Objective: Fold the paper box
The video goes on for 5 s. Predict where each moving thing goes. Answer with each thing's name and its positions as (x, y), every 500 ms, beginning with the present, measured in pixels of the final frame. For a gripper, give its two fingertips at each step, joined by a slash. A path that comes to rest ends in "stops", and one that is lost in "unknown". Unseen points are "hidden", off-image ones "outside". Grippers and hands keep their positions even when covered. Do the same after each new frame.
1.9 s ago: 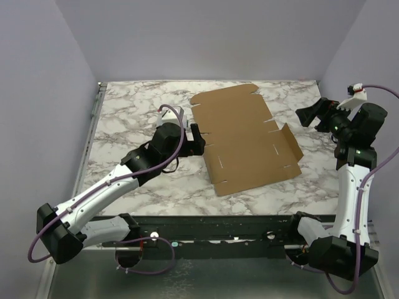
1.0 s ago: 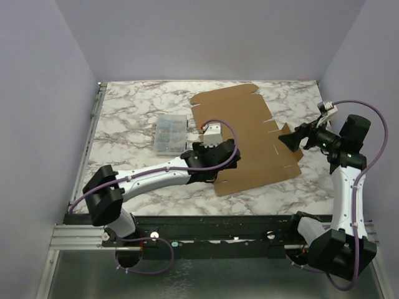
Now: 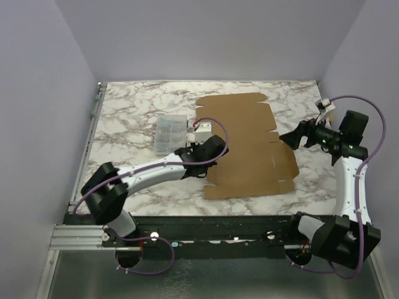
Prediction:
brown cardboard box: (244, 147) (232, 156) (236, 156) (245, 156) (257, 154) (257, 148) (259, 143) (260, 138) (262, 140) (246, 143) (243, 148)
robot's left gripper: (207, 156)/(207, 156) (188, 166)/(188, 166) (192, 167)/(192, 167) (198, 174)/(202, 173) (197, 146)/(216, 152) (187, 114)/(202, 117) (202, 106)/(213, 109) (201, 98)/(209, 100) (214, 104)/(214, 104) (209, 108)/(209, 108) (201, 128)/(201, 128)
robot's right gripper: (281, 136)/(295, 130) (274, 152)/(286, 151) (278, 164)/(283, 163) (295, 134)/(295, 134) (299, 137)/(299, 137) (296, 124)/(296, 124) (299, 113)/(299, 113) (302, 107)/(302, 107) (302, 106)/(302, 106) (278, 116)/(278, 116) (253, 128)/(256, 125)

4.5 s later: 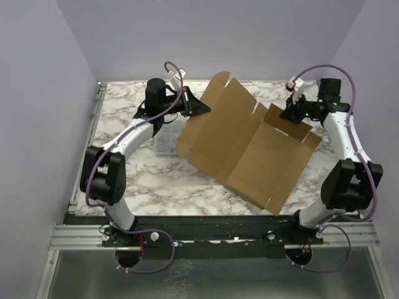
brown cardboard box: (246, 143) (243, 148) (239, 154) (236, 159) (240, 154) (242, 151) (238, 157) (241, 156) (243, 154) (242, 156) (240, 162)
robot's left gripper: (209, 108)/(209, 108) (201, 128)/(201, 128) (200, 128)/(200, 128) (209, 119)/(209, 119) (215, 108)/(216, 108) (228, 105)/(228, 105) (227, 114)/(227, 114) (231, 105)/(231, 105) (231, 104)/(231, 104) (230, 103)/(230, 103) (226, 111)/(226, 112)
robot's right gripper: (279, 116)/(279, 116) (253, 128)/(256, 125) (264, 138)/(270, 133) (281, 140)/(288, 138) (285, 134)/(293, 131) (282, 113)/(288, 107) (288, 95)/(290, 94) (267, 122)/(268, 120) (268, 126)/(269, 122) (265, 130)/(266, 124) (259, 133)/(259, 128)

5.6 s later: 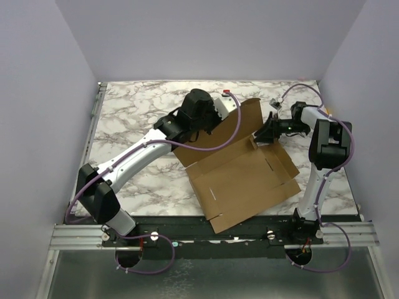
brown cardboard box: (236, 166) (236, 166) (234, 164) (235, 162) (239, 159) (239, 156) (237, 149) (238, 146) (243, 140) (246, 141) (246, 144)
robot's left gripper: (221, 118)/(221, 118) (219, 120)/(219, 120) (213, 119)/(213, 119) (212, 117)/(212, 117) (211, 118)/(211, 118) (210, 113)/(210, 113) (213, 108)/(214, 108) (221, 104)/(221, 104) (231, 102)/(231, 102) (239, 106)/(239, 106) (244, 110)/(244, 110)
robot's right gripper: (254, 140)/(254, 135) (249, 139)/(248, 136) (249, 138)/(249, 138) (249, 133)/(249, 133) (257, 129)/(259, 122) (266, 119)/(271, 112) (274, 133)/(282, 128) (280, 128)/(280, 128) (282, 113)/(282, 113) (275, 116)/(276, 116) (272, 122)/(272, 122)

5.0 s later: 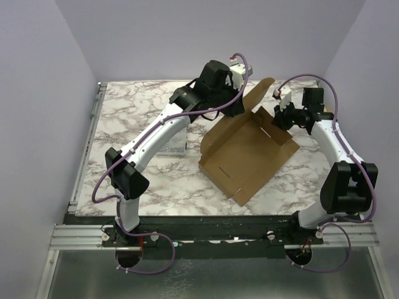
brown cardboard box: (246, 144) (246, 149) (245, 149) (246, 150) (247, 152) (246, 156) (249, 157) (244, 158) (237, 158) (237, 150) (238, 147)
robot's left gripper: (244, 110)/(244, 110) (242, 114)/(242, 114) (239, 114)/(239, 114) (240, 114)/(240, 114) (240, 114)/(240, 114) (237, 116)/(237, 116) (237, 113)/(237, 113) (231, 114)/(231, 114) (203, 122)/(203, 122) (200, 124)/(200, 124) (200, 124)/(201, 124)
robot's right gripper: (272, 122)/(272, 122) (262, 133)/(265, 129) (258, 135)/(262, 132) (264, 125)/(267, 124) (267, 126)/(272, 124) (277, 127)/(286, 122) (279, 140)/(280, 139) (282, 119)/(288, 116) (281, 137)/(290, 137) (278, 146)/(287, 151) (282, 146)/(285, 148)

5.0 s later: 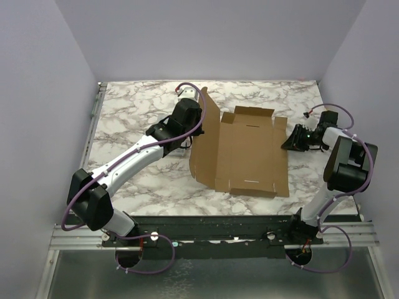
brown cardboard box: (238, 147) (233, 146) (233, 147) (232, 148) (232, 148) (235, 148) (235, 148) (234, 148) (239, 156) (242, 161) (241, 161)
robot's right gripper: (282, 146)/(285, 148) (274, 140)/(275, 141) (266, 144)/(268, 147) (262, 142)/(263, 145) (260, 144)/(260, 146) (260, 149)/(261, 150) (270, 192)/(271, 174) (274, 192)/(273, 175) (282, 123)/(290, 118) (283, 128)/(291, 128) (291, 136)/(298, 136)

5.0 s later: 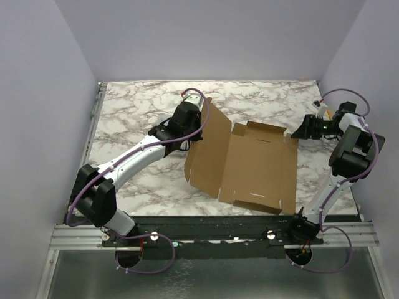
brown cardboard box: (241, 161) (240, 161) (239, 161) (238, 162) (239, 160) (239, 156) (238, 149) (237, 144) (236, 139) (231, 134) (229, 135)
robot's left gripper: (201, 131)/(201, 131) (201, 131)/(201, 131) (201, 130)/(201, 130) (201, 130)/(201, 130) (200, 130)/(200, 130) (200, 129)/(200, 129) (202, 121)/(202, 121) (201, 114)/(201, 114) (198, 112)/(198, 112) (195, 112)/(196, 112) (193, 115)/(193, 115)
robot's right gripper: (291, 136)/(298, 136) (289, 139)/(291, 139) (286, 147)/(289, 147) (286, 154)/(286, 154) (284, 148)/(286, 148) (288, 138)/(290, 138) (287, 144)/(289, 144) (295, 128)/(300, 126) (290, 136)/(294, 134) (289, 137)/(293, 137) (297, 125)/(302, 124)

